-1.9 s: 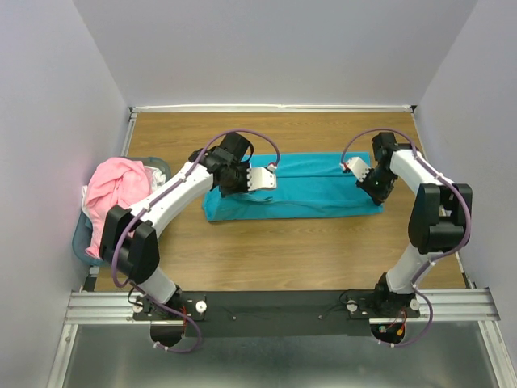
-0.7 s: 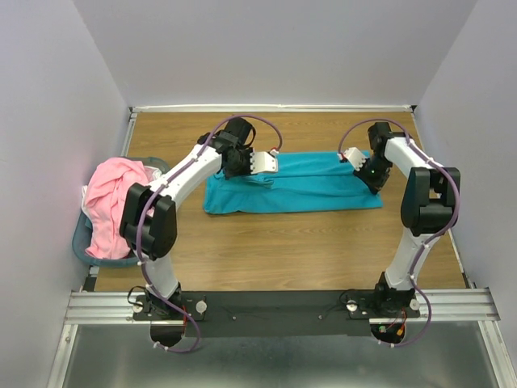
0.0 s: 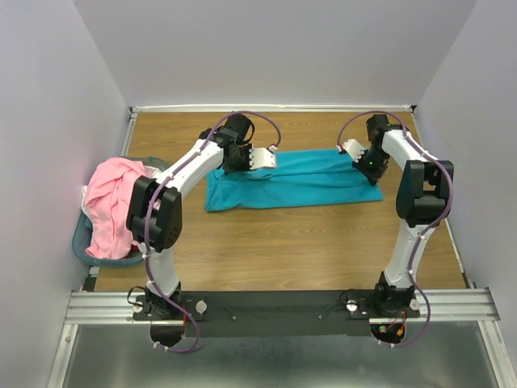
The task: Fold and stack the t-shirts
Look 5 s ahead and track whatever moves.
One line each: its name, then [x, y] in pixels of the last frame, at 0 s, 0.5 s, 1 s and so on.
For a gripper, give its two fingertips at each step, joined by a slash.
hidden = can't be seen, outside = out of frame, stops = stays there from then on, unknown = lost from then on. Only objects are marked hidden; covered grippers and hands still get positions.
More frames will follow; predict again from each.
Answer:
teal t-shirt: [292, 179] [292, 179] [292, 179] [292, 179] [292, 179] [292, 179] [292, 179] [292, 178] [291, 176] [294, 175] [284, 195]
robot's left gripper: [235, 169]/[235, 169] [231, 164]/[232, 169] [210, 150]/[217, 161] [232, 178]/[237, 185] [253, 186]/[258, 192] [259, 159]/[264, 166] [243, 180]/[249, 187] [228, 192]/[235, 197] [221, 135]/[228, 141] [228, 150]/[235, 155] [237, 159]/[244, 164]
robot's right gripper: [373, 184]/[373, 184] [369, 181]/[376, 172] [370, 183]/[380, 177] [366, 187]/[369, 186] [364, 192]/[367, 191] [364, 193]/[367, 192] [364, 176]/[367, 175] [354, 183]/[357, 182] [335, 214]/[338, 211] [332, 192]/[334, 191] [310, 230]/[312, 228]

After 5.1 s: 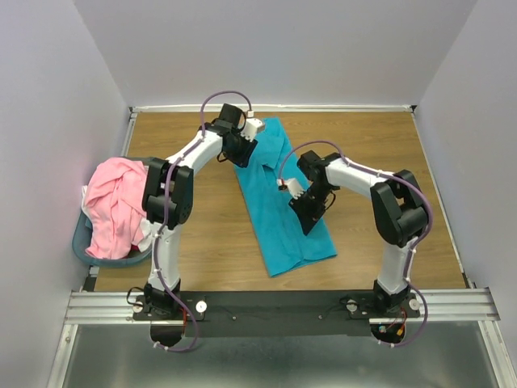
teal t-shirt: [283, 198] [279, 192] [279, 183] [279, 183] [278, 182] [278, 181] [278, 181] [278, 181] [280, 185] [281, 171] [280, 164]
robot's left gripper: [239, 161]/[246, 166] [250, 154]/[256, 159] [244, 123]/[260, 139] [235, 113]/[249, 141] [264, 242]/[257, 265] [263, 246]/[258, 264] [262, 248]/[260, 256] [262, 249]/[262, 249] [264, 246]/[264, 246] [260, 209]/[260, 209] [254, 177]/[254, 177]
robot's right gripper: [305, 233]/[307, 231] [305, 197]/[308, 195] [303, 171]/[313, 165] [313, 162]/[323, 139] [316, 251]/[313, 229] [317, 252]/[314, 237] [314, 247]/[312, 238] [311, 240]/[311, 240] [313, 246]/[313, 246] [313, 207]/[313, 207] [309, 178]/[309, 178]

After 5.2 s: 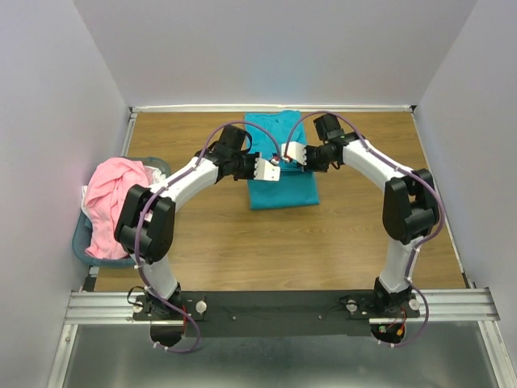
teal t-shirt: [279, 161] [279, 158] [279, 152] [279, 151] [279, 150] [279, 156] [278, 175] [277, 183] stops
robot's left gripper: [255, 170]/[255, 170] [254, 163]/[254, 163] [255, 152]/[255, 152] [251, 139]/[252, 152] [244, 129]/[249, 143] [258, 182]/[263, 187] [251, 211]/[255, 213] [252, 165]/[257, 171] [245, 176]/[252, 183] [247, 181]/[249, 184] [251, 181]/[251, 181]
robot's right gripper: [309, 168]/[309, 168] [307, 164]/[307, 164] [307, 159]/[307, 159] [305, 156]/[308, 136] [304, 151]/[310, 136] [293, 180]/[298, 177] [299, 207]/[303, 207] [301, 187]/[308, 184] [303, 191]/[311, 188] [304, 190]/[309, 189] [305, 188]/[305, 188]

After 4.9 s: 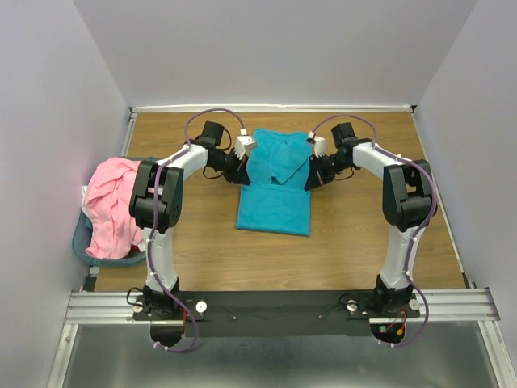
teal t-shirt: [277, 183] [277, 178] [277, 174] [279, 170] [279, 169] [278, 169] [275, 170] [272, 170] [272, 170] [272, 169] [274, 165]
robot's left gripper: [250, 183]/[250, 183] [253, 172]/[253, 172] [249, 167]/[251, 169] [260, 185]/[266, 196] [270, 213]/[276, 216] [262, 210]/[266, 212] [253, 210]/[257, 214] [239, 184]/[240, 191] [239, 207]/[238, 215] [239, 206]/[238, 211] [241, 197]/[241, 197]
robot's right gripper: [305, 189]/[305, 189] [304, 178]/[304, 178] [307, 176]/[307, 176] [289, 175]/[301, 173] [273, 205]/[282, 213] [285, 211]/[292, 220] [291, 208]/[296, 215] [292, 196]/[297, 191] [287, 216]/[291, 209] [290, 221]/[293, 214] [296, 210]/[296, 210]

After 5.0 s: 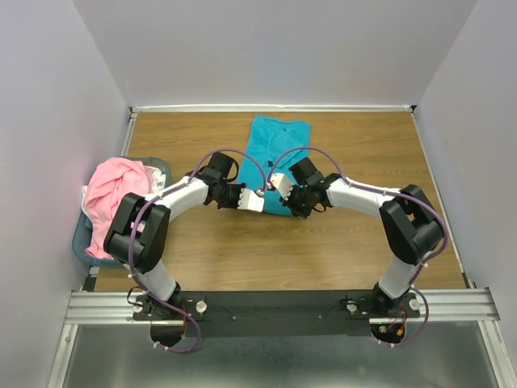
teal t-shirt: [274, 167] [279, 160] [285, 187] [285, 206] [284, 222] [283, 223] [283, 224] [283, 225] [281, 234] [279, 248] [279, 248]
robot's left gripper: [239, 203]/[239, 203] [247, 184]/[247, 184] [253, 206]/[253, 206] [260, 196]/[260, 196] [253, 199]/[253, 205] [278, 188]/[277, 197] [283, 204]/[281, 214] [284, 208]/[282, 217] [282, 224]/[280, 233] [285, 227]/[282, 236] [284, 228]/[282, 237]
robot's right gripper: [295, 213]/[295, 213] [306, 191]/[306, 191] [319, 207]/[319, 207] [320, 210]/[320, 210] [313, 210]/[315, 205] [297, 186]/[298, 185] [289, 183]/[290, 183] [282, 188]/[283, 188] [287, 212]/[288, 213] [288, 205]/[288, 205] [286, 202]/[287, 202]

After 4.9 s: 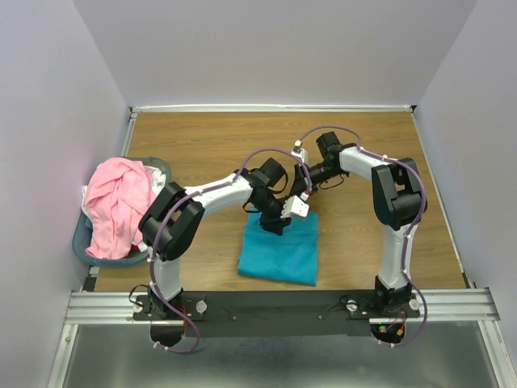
teal t-shirt: [279, 248] [279, 248] [280, 246] [282, 241] [280, 240] [280, 243] [281, 238] stops
robot's left gripper: [285, 226]/[282, 235] [282, 235]/[282, 235] [282, 233]/[282, 233] [288, 209]/[288, 209] [283, 213]/[283, 213] [285, 217]/[285, 217] [287, 210]/[287, 210] [286, 208]/[286, 208] [284, 209]/[284, 212] [275, 185]/[274, 197] [256, 196]/[257, 206]
robot's right gripper: [286, 202]/[287, 202] [283, 206]/[283, 206] [282, 220]/[282, 221] [283, 227]/[283, 227] [284, 222]/[284, 222] [282, 206]/[283, 206] [283, 219]/[283, 219] [283, 220]/[284, 220] [283, 211]/[286, 209] [295, 185]/[303, 181] [305, 204]/[311, 201]

